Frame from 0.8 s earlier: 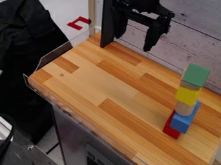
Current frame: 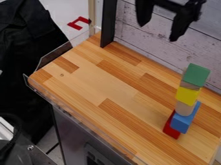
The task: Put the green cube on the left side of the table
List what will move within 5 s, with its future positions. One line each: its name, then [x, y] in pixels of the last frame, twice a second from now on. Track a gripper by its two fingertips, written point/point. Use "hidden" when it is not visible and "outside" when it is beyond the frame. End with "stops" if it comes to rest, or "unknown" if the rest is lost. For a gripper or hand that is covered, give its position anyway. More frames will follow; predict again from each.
green block: [196, 75] [196, 75] [196, 75] [196, 75] [197, 76] [198, 77] [191, 55] [161, 43] [126, 50] [115, 66] [114, 76]
black robot gripper: [142, 26]/[172, 41] [156, 36]/[188, 52] [171, 45]/[204, 64] [183, 55]/[216, 76] [184, 66]/[213, 83] [186, 71]/[210, 84] [178, 49]/[202, 60] [150, 39]/[172, 48] [116, 47]/[135, 55] [106, 63]/[122, 70] [106, 73]/[121, 80]

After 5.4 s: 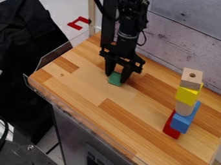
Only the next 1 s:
black robot gripper: [108, 76]/[122, 83] [107, 49]/[129, 61] [115, 32]/[143, 47]

